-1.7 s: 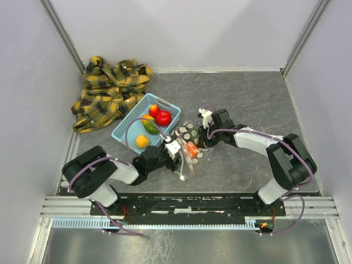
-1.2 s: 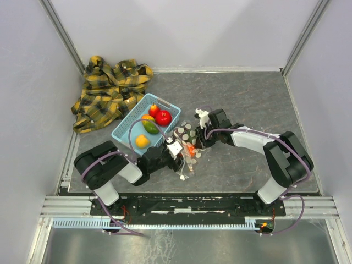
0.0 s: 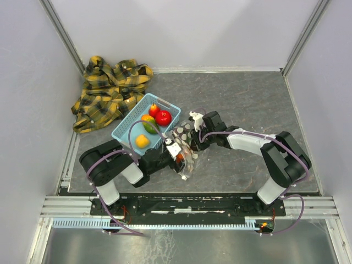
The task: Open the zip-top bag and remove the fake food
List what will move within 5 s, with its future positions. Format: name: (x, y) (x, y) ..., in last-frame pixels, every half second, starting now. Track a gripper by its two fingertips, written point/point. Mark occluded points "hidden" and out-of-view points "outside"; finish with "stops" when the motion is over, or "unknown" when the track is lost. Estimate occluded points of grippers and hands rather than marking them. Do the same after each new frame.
fake orange: (182, 154) (180, 155) (177, 156) (173, 159) (171, 159) (165, 153) (145, 127) (139, 128) (134, 127) stops
dark green fake vegetable: (190, 136) (191, 136) (193, 137) (195, 138) stops
robot's left gripper: (181, 146)/(190, 159) (179, 147)/(188, 160) (175, 149)/(184, 161) (171, 153)/(180, 165) (169, 154)/(180, 163) (162, 154)/(174, 162) (143, 133)/(157, 134) (131, 128)/(144, 123) (126, 126)/(141, 119) (143, 134)/(148, 133) (160, 158)/(164, 158)
robot's right gripper: (190, 149)/(191, 148) (192, 149)/(194, 147) (199, 147)/(202, 146) (202, 147)/(205, 146) (203, 147)/(206, 146) (203, 147)/(207, 146) (203, 147)/(206, 146) (202, 147)/(205, 145) (201, 145)/(205, 143) (200, 138)/(205, 136) (191, 132)/(195, 129)

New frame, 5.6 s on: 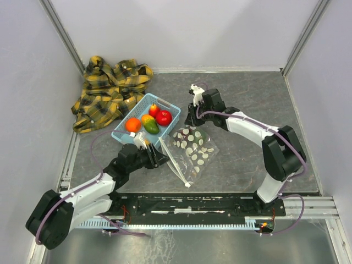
clear polka-dot zip-top bag: (188, 152) (188, 153) (190, 157) (190, 158) (189, 158) (188, 158) (188, 158) (188, 159) (189, 160) stops
dark red fake fruit: (183, 135) (183, 136) (184, 142) (185, 146) (185, 147) (185, 147) (185, 147) (184, 147) (184, 149) stops
dark green fake vegetable: (197, 139) (197, 139) (201, 144) (202, 147) (202, 148) (202, 148) stops
robot's left gripper: (165, 159)/(170, 158) (169, 159)/(175, 159) (171, 157)/(178, 156) (174, 156)/(182, 156) (175, 153)/(183, 153) (172, 151)/(182, 152) (170, 151)/(182, 153) (171, 151)/(182, 154) (173, 154)/(184, 158) (174, 158)/(185, 162) (174, 157)/(184, 162)
robot's right gripper: (186, 123)/(187, 122) (187, 129)/(187, 129) (189, 139)/(189, 139) (190, 141)/(190, 141) (189, 141)/(190, 141) (189, 141)/(189, 140) (188, 140)/(189, 140) (188, 141)/(188, 141) (187, 143)/(187, 142) stops

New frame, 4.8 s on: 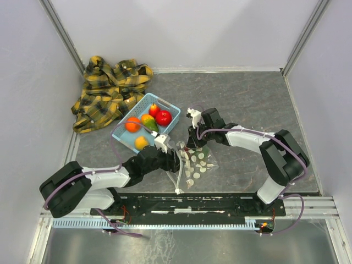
clear polka-dot zip-top bag: (190, 162) (190, 161) (190, 160) (191, 159) (191, 157) (190, 157) (189, 158) (189, 156) stops
robot's left gripper: (175, 157)/(185, 162) (173, 158)/(183, 163) (171, 158)/(182, 163) (175, 157)/(186, 162) (175, 156)/(187, 160) (172, 152)/(184, 157) (171, 155)/(180, 158) (171, 153)/(181, 157) (171, 152)/(182, 156) (171, 149)/(183, 153) (172, 148)/(183, 152)
robot's right gripper: (187, 147)/(188, 146) (189, 141)/(192, 139) (194, 148)/(196, 146) (191, 150)/(192, 149) (189, 148)/(190, 148) (189, 149)/(190, 148) (189, 149)/(190, 148) (188, 147)/(189, 146) (188, 146)/(188, 145) (186, 146)/(187, 145) (185, 137)/(187, 136)

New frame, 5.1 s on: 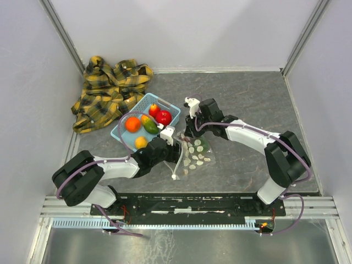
dark red fake fruit: (181, 147) (181, 148) (181, 150) (179, 152) (177, 154) (174, 156) (173, 157) (174, 159) (175, 159) stops
dark green fake vegetable: (201, 147) (201, 147) (200, 148) (199, 148) (198, 149) (196, 150) (194, 149) (199, 150) (202, 152) (204, 154) (206, 154)
robot's left gripper: (173, 148)/(184, 152) (172, 147)/(185, 152) (174, 149)/(187, 155) (172, 151)/(183, 156) (170, 153)/(181, 159) (170, 154)/(181, 160) (169, 154)/(180, 160) (168, 155)/(179, 161) (168, 158)/(179, 163) (170, 158)/(180, 162) (174, 158)/(183, 161)
robot's right gripper: (185, 134)/(187, 133) (185, 139)/(186, 138) (183, 143)/(183, 143) (185, 142)/(186, 142) (193, 145)/(202, 140) (191, 141)/(196, 140) (195, 138)/(195, 138) (201, 135)/(201, 135) (206, 136)/(206, 136) (209, 136)/(209, 136) (212, 136)/(212, 136)

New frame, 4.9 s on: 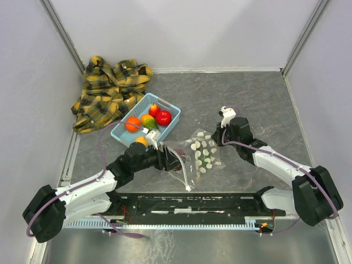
clear polka-dot zip-top bag: (195, 157) (196, 154) (198, 151) stops
dark red fake fruit: (178, 160) (179, 160) (173, 159) (166, 151) (157, 139) (148, 132) (146, 131) (150, 135) stops
dark green fake vegetable: (205, 155) (207, 151) (209, 148) stops
robot's left gripper: (173, 158)/(182, 161) (175, 158)/(183, 161) (168, 158)/(178, 161) (160, 151)/(171, 155) (150, 140)/(163, 142) (142, 132)/(155, 131) (138, 131)/(152, 129) (136, 132)/(152, 129) (147, 134)/(159, 133) (162, 148)/(164, 147) (167, 157)/(170, 157)
robot's right gripper: (212, 136)/(212, 136) (215, 134)/(215, 134) (219, 133)/(219, 133) stops

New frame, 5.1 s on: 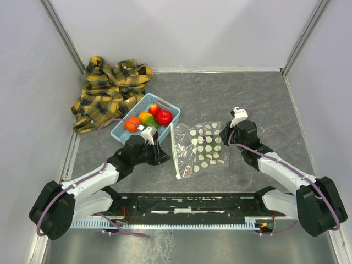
dark green fake vegetable: (208, 146) (208, 146) (209, 146) (210, 148) (211, 150) (211, 151) (208, 151) (203, 150) (199, 149) (195, 149) (193, 149)
robot's left gripper: (167, 157)/(170, 157) (172, 159)/(175, 159) (178, 152)/(183, 154) (183, 154)/(189, 158) (184, 155)/(190, 158) (183, 155)/(190, 159) (185, 157)/(192, 161) (185, 156)/(192, 162) (185, 152)/(192, 163) (186, 151)/(193, 163) (185, 149)/(194, 163)
robot's right gripper: (220, 133)/(220, 133) (220, 133)/(220, 133) (218, 134)/(219, 134) (216, 137)/(219, 136) (220, 141)/(223, 141) (221, 149)/(222, 149) (216, 150)/(217, 150) (210, 148)/(212, 147) (206, 145)/(208, 145) (203, 146)/(205, 146) (200, 148)/(202, 148)

